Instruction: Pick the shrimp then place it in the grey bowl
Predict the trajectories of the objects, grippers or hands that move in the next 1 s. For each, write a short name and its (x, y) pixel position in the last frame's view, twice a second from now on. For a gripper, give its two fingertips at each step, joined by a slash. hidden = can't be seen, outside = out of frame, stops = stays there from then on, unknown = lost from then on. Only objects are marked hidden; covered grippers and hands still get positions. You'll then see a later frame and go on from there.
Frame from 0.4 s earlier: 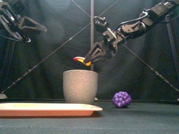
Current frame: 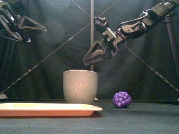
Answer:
right gripper: (83, 61)/(85, 65) (84, 55)/(86, 59) (100, 36)/(99, 42)

